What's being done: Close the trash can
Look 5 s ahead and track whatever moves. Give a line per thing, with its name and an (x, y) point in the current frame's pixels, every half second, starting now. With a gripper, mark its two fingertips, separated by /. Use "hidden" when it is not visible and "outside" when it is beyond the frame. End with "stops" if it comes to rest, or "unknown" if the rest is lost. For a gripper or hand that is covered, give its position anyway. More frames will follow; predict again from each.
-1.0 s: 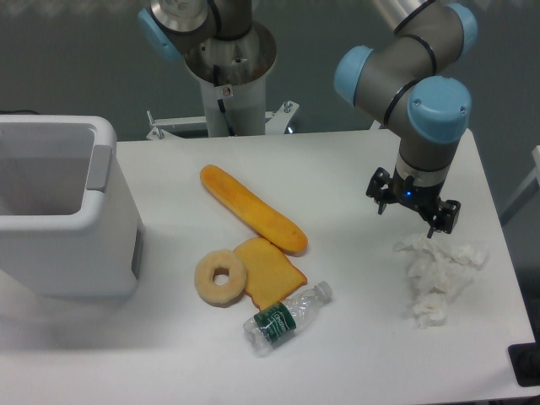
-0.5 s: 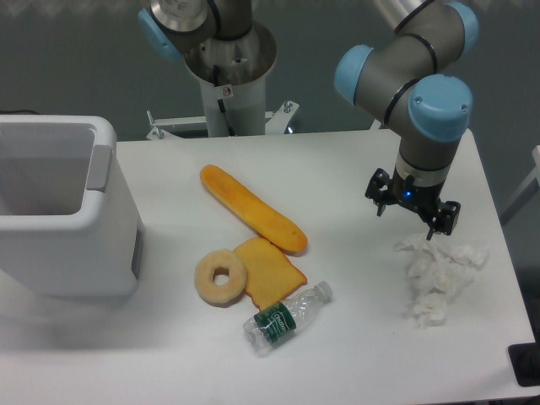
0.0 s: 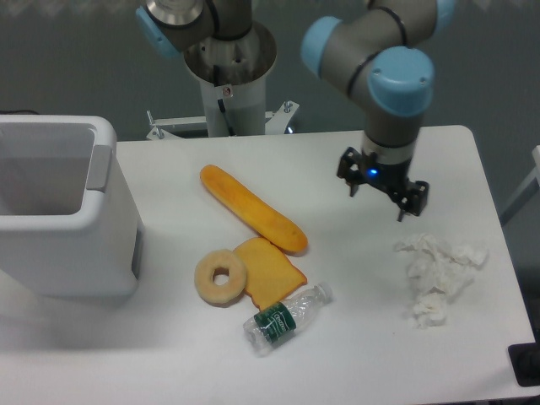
gripper: (400, 213)/(356, 191) (338, 207)/(291, 190) (258, 147)/(206, 131) (156, 130)/(103, 107) (84, 108)/(32, 79) (41, 106)/outside outside outside outside outside (15, 129)/outside

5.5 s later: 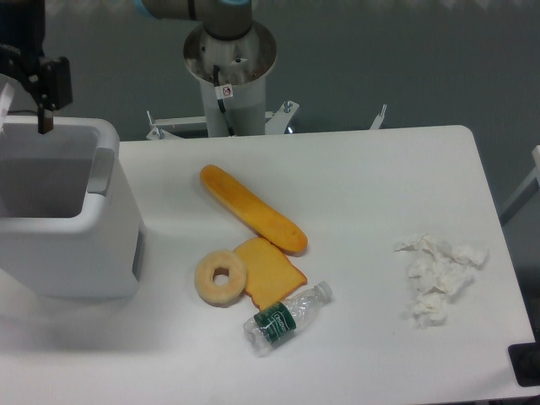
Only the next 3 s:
white trash can lid: (3, 106) (14, 144) (30, 160) (39, 167) stops
gripper: (44, 130)/outside (76, 143)/(15, 122) (118, 172)/(57, 155) (131, 190)/(71, 174) (142, 198)/(84, 183) (138, 187)/(75, 172) (297, 188)/(234, 184)

